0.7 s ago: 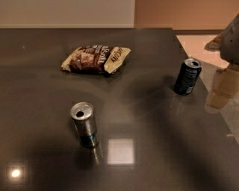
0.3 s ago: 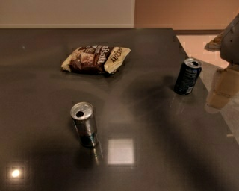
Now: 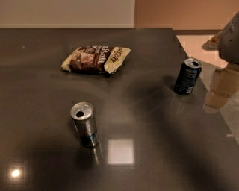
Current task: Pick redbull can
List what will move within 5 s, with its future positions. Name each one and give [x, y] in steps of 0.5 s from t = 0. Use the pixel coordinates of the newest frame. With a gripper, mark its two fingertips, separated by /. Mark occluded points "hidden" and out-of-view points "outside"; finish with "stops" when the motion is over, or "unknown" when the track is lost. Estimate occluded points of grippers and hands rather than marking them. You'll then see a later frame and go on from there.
silver and blue Red Bull can: [85, 125] [85, 125] [85, 125] [85, 125] [85, 125] [85, 125] [85, 125] [85, 125] [85, 124] [88, 120] [95, 106]
robot gripper: [203, 47]/[208, 110] [180, 51]/[188, 113] [154, 56]/[164, 117] [129, 64]/[140, 123] [110, 72]/[122, 132] [94, 79]/[107, 140] [84, 86]/[99, 149] [78, 93]/[91, 148] [76, 101]/[84, 138] [78, 102]/[82, 123] [86, 87]/[90, 108]

